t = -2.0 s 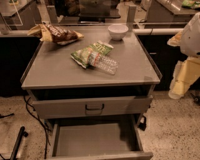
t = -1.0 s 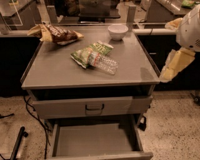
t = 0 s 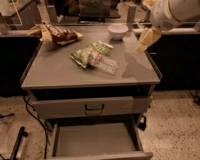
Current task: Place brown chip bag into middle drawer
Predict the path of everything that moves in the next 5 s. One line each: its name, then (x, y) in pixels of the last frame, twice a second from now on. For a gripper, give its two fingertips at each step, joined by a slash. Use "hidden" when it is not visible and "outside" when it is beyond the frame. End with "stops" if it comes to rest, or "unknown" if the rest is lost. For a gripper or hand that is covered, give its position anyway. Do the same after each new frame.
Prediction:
robot gripper: (137, 52)/(143, 3) (124, 44)/(129, 1) (118, 41)/(124, 0) (115, 39)/(121, 0) (106, 37)/(112, 0) (98, 35)/(104, 0) (90, 33)/(96, 0) (83, 35)/(90, 0) (77, 38)/(82, 0) (75, 41)/(79, 3) (73, 44)/(76, 5)

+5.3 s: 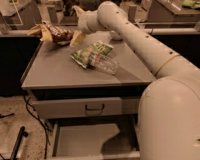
robot gripper: (72, 46)/(73, 7) (72, 48)/(74, 10) (70, 48)/(72, 12) (67, 42)/(69, 16) (67, 45)/(70, 12) (64, 44)/(68, 16) (63, 45)/(66, 20) (61, 47)/(65, 22) (60, 48)/(64, 23) (59, 45)/(62, 27) (58, 42)/(61, 30)

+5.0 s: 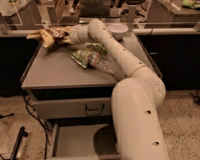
brown chip bag: (53, 36) (53, 36) (54, 35) (54, 33) (50, 31) (47, 29) (47, 28) (49, 21) (52, 14) (53, 13) (54, 10)
robot gripper: (58, 42)/(61, 30) (58, 40)/(60, 33) (59, 39)/(61, 32) (60, 37)/(61, 30) (58, 34)/(60, 27) (57, 32)/(58, 26) (57, 31)/(58, 24) (61, 24)/(63, 16) (66, 18)/(67, 8) (67, 16)/(69, 6) (70, 13)/(72, 2)

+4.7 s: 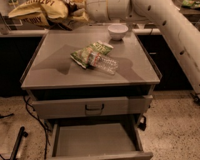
brown chip bag: (53, 13) (58, 10) (55, 13) (47, 18) (42, 27) (38, 43) (41, 72) (41, 94) (42, 110) (42, 122) (43, 134)
robot gripper: (67, 16)/(69, 6) (74, 13)/(75, 1) (75, 17)/(77, 2) (71, 25)/(74, 7) (67, 34)/(72, 16) (61, 53)/(67, 37) (62, 86)/(68, 73) (59, 109)/(67, 97) (59, 124)/(67, 112) (59, 136)/(67, 124) (59, 148)/(68, 136)

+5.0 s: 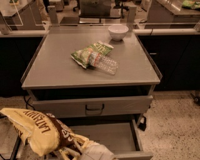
brown chip bag: (43, 134) (52, 131) (62, 126) (71, 124) (76, 125) (78, 125) (83, 128) (89, 132) (92, 134) (93, 135) (95, 136)
robot gripper: (59, 148)/(68, 136) (66, 143)/(74, 131) (76, 137)/(82, 127) (84, 134)/(90, 125) (89, 133)/(94, 125) (90, 134)/(95, 125) (93, 136)/(99, 128) (98, 139)/(103, 130) (101, 141)/(105, 132) (103, 141)/(106, 133) (104, 141)/(107, 132)

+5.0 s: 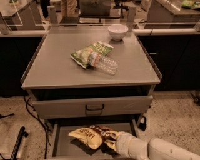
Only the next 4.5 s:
brown chip bag: (95, 136) (96, 135) (96, 133) (97, 132) (97, 132) (99, 132) (99, 132) (99, 133) (97, 134) (96, 135)
robot gripper: (104, 141)/(107, 132) (105, 140)/(107, 132) (105, 138)/(106, 130) (105, 136)/(106, 129) (106, 136)/(107, 129) (107, 135)/(107, 128) (107, 133)/(107, 126) (106, 133)/(105, 127) (104, 133)/(103, 128) (103, 134)/(101, 128)

